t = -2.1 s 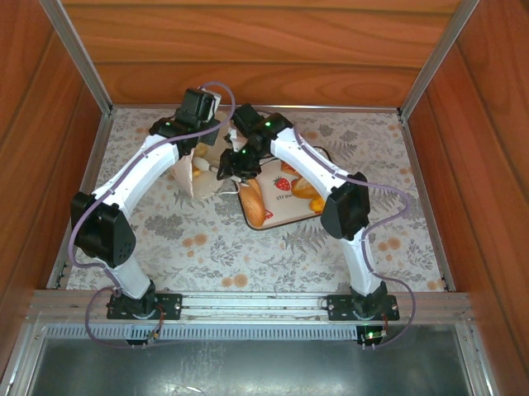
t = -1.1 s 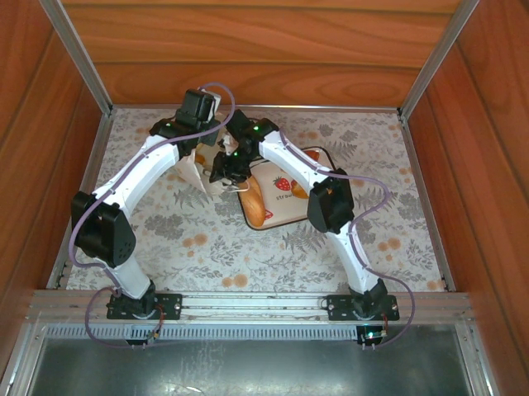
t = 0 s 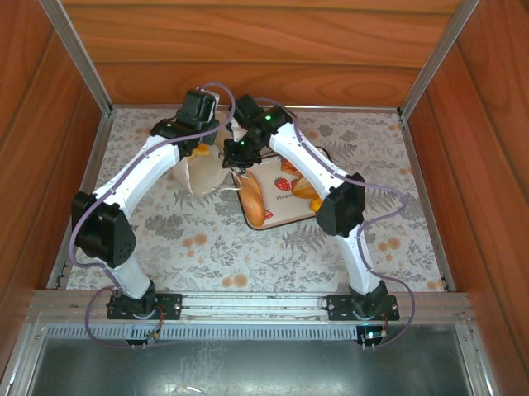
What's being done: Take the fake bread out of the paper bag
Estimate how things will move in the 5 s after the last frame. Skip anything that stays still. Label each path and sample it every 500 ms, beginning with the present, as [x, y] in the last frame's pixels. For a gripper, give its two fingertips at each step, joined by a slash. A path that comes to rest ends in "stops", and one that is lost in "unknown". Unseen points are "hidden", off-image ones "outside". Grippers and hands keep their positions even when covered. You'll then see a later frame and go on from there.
small striped croissant: [203, 148] [214, 138] [235, 136] [268, 144] [288, 159] [286, 164] [280, 167] [274, 169] [271, 170] [266, 172] [263, 174]
white-tipped tongs: [224, 161] [238, 156] [262, 160] [291, 169] [306, 179] [301, 179] [292, 178] [285, 177] [277, 176] [266, 174] [260, 170]
robot's right gripper: [224, 167]/[231, 167] [238, 164]/[245, 164] [258, 167]/[265, 166] [293, 178]/[300, 177] [307, 188]/[315, 186] [303, 197]/[310, 195] [296, 193]/[303, 190] [288, 193]/[300, 188] [274, 187]/[286, 183] [259, 185]/[271, 182] [258, 178]/[269, 175]

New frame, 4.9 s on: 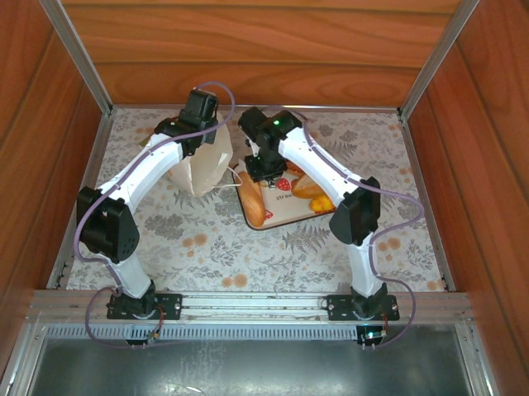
paper bag: [194, 153] [194, 153] [194, 153] [192, 154] [191, 154] [189, 152] [187, 149] stops
white-tipped tongs: [257, 172] [264, 165] [242, 169] [223, 170] [214, 164] [210, 162] [210, 161] [210, 160] [206, 160] [202, 162] [201, 164]
robot's left gripper: [199, 122]/[199, 123] [199, 122]/[200, 122] [200, 122]/[201, 122] [199, 125]/[200, 125] [200, 123]/[201, 123] [198, 122]/[198, 122] [191, 120]/[191, 120] [192, 112]/[192, 112] stops
robot's right gripper: [255, 181]/[266, 178] [270, 176]/[281, 175] [231, 174]/[241, 175] [214, 173]/[226, 175] [207, 168]/[219, 171] [204, 166]/[216, 169] [204, 167]/[216, 170] [209, 169]/[221, 170] [198, 160]/[211, 161] [196, 169]/[208, 170] [194, 173]/[206, 174]

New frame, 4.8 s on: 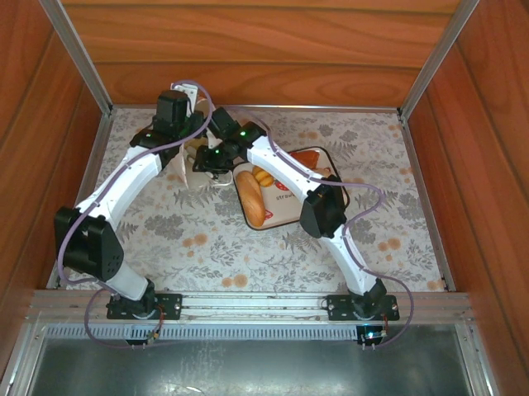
robot's left gripper: [193, 112]/[194, 112] [194, 116]/[195, 116] [194, 116]/[195, 116] [196, 118]/[197, 118] [195, 121]/[195, 121] [194, 122]/[194, 122] stops
robot's right gripper: [194, 170]/[205, 171] [194, 175]/[206, 176] [192, 174]/[206, 174] [193, 173]/[203, 173] [199, 176]/[205, 176] [201, 170]/[207, 170] [195, 168]/[206, 168] [191, 169]/[205, 168] [188, 167]/[200, 167] [194, 182]/[205, 182] [190, 173]/[201, 173]

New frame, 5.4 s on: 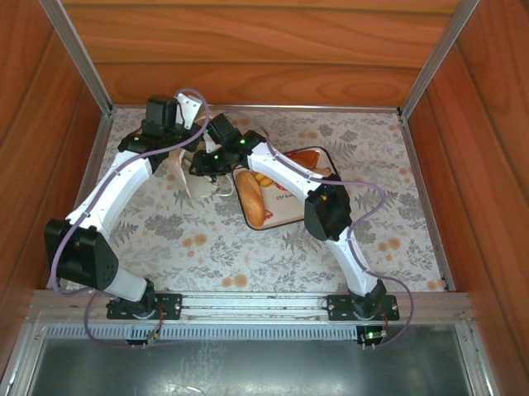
pumpkin-shaped bun: hidden hidden hidden [179, 157] [179, 155] [185, 152] [197, 147] [224, 153] [265, 173] [285, 184] [280, 188]
braided bread roll: [196, 146] [196, 146] [197, 147] [199, 148] [199, 148] [187, 154] [185, 152] [185, 148] stops
white-tipped tongs: [196, 166] [196, 167] [198, 169] [203, 167] [207, 166] [215, 161] [226, 165] [253, 177] [287, 199] [303, 211] [299, 212]
robot's left gripper: [197, 126]/[197, 127] [198, 127]/[198, 127] [197, 128]/[198, 129] [193, 128]/[193, 128] [188, 126]/[188, 127] [185, 124]/[186, 125] [184, 120]/[184, 120] [183, 119]/[184, 119] [182, 117]/[183, 118] [184, 118]/[185, 118] [187, 118]/[188, 119]
robot's right gripper: [190, 172]/[202, 172] [190, 175]/[202, 174] [194, 176]/[199, 175] [199, 175]/[205, 174] [203, 173]/[209, 173] [211, 165]/[217, 165] [224, 175]/[229, 176] [251, 182]/[256, 183] [295, 201]/[299, 204] [300, 229]/[304, 232] [295, 226]/[299, 229]

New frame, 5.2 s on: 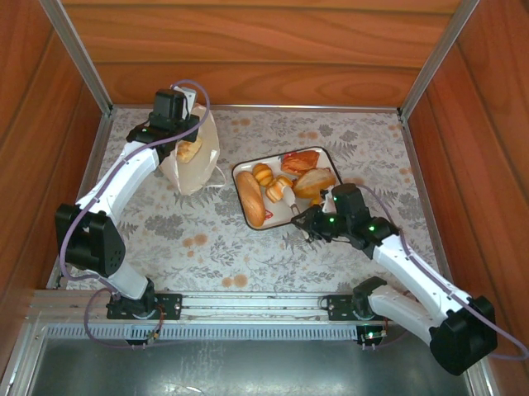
paper bag: [184, 149] [184, 149] [185, 148] [187, 147] [188, 146] [192, 148] [196, 150] [199, 149] [202, 148] [205, 147] [207, 145]
pumpkin-shaped bun: [279, 189] [276, 191] [278, 196] [280, 201] [282, 205] stops
braided bread roll: [188, 148] [188, 148] [190, 147] [192, 146] [194, 145] [197, 147] [201, 148] [204, 147] [206, 145] [208, 143] [209, 140]
white-tipped tongs: [297, 212] [295, 216] [298, 224] [300, 233] [300, 235] [282, 202] [264, 170] [248, 163] [233, 163] [221, 162] [220, 157]
robot's left gripper: [187, 119]/[188, 119] [188, 118]/[188, 118] [189, 117]/[190, 117] [190, 115]/[190, 115] [190, 115]/[190, 115] [194, 115]/[195, 115] [202, 119]/[203, 119] [211, 114]/[212, 115] [211, 115]/[211, 115] [214, 116]/[214, 116] [215, 116]/[215, 116]
robot's right gripper: [292, 221]/[296, 224] [290, 224]/[293, 228] [295, 235]/[299, 239] [296, 243]/[300, 247] [299, 248]/[303, 252] [296, 223]/[300, 227] [264, 177]/[269, 180] [235, 170]/[240, 172] [221, 171]/[231, 173] [218, 169]/[230, 173] [215, 166]/[226, 171]

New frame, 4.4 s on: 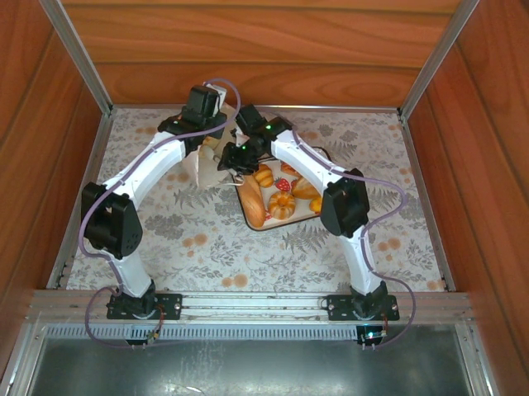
paper bag: [205, 147] [207, 145] [209, 142] [210, 140] [210, 138] [208, 139] [207, 139] [204, 139] [206, 133] [201, 133] [200, 134]
braided bread roll: [208, 144] [209, 141] hidden hidden hidden hidden [207, 136] [211, 132] [220, 135] [247, 142] [279, 156]
white-tipped tongs: [221, 163] [220, 158] [219, 153] [219, 151] [219, 150] [220, 151] [227, 154] [235, 156] [245, 165] [272, 176] [298, 189]
robot's left gripper: [213, 116]/[214, 116] [215, 116]/[215, 116] [218, 115]/[219, 115] [220, 116]/[221, 116] [218, 115]/[218, 115] [214, 113]/[214, 113] [209, 112]/[210, 112] [207, 111]/[208, 111] [202, 102]/[202, 102] [195, 102]/[196, 102] [195, 107]/[196, 107]
robot's right gripper: [218, 169]/[231, 173] [215, 166]/[227, 171] [213, 161]/[224, 167] [213, 158]/[224, 163] [216, 160]/[221, 163] [218, 157]/[224, 160] [224, 161]/[230, 164] [231, 162]/[237, 165] [239, 172]/[245, 175] [273, 188]/[280, 190] [297, 200]/[304, 202]

